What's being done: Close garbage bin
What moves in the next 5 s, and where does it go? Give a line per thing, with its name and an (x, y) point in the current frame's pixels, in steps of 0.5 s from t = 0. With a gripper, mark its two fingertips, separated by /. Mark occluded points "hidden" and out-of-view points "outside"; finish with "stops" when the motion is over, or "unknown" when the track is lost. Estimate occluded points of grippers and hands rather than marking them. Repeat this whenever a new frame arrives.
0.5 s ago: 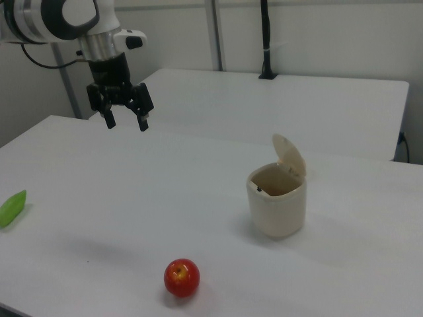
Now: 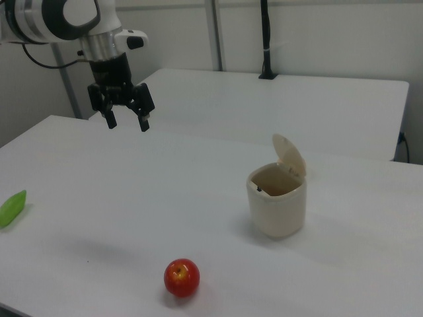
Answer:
gripper: (146, 131)/(116, 129) (147, 131)/(117, 129) (143, 134)/(122, 132) (133, 135)/(133, 135) (135, 134)/(135, 134) (184, 127)/(184, 127) (248, 129)/(247, 129) (284, 122)/(283, 122) (299, 132)/(299, 132) (302, 140)/(301, 140) (297, 144)/(297, 144)

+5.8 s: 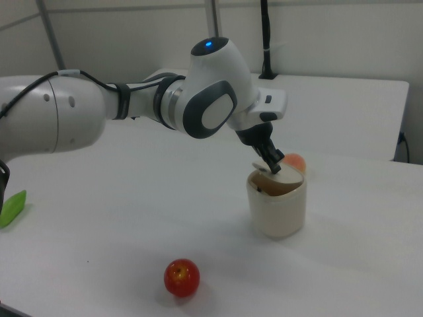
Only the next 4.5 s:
gripper: (278, 171)/(278, 170) (267, 178)/(267, 178) (264, 181)/(263, 180) (263, 182)/(263, 182) (263, 182)/(263, 182) (263, 182)/(263, 182) (255, 171)/(255, 171) (196, 142)/(196, 142) (134, 139)/(134, 139) (129, 137)/(127, 137)

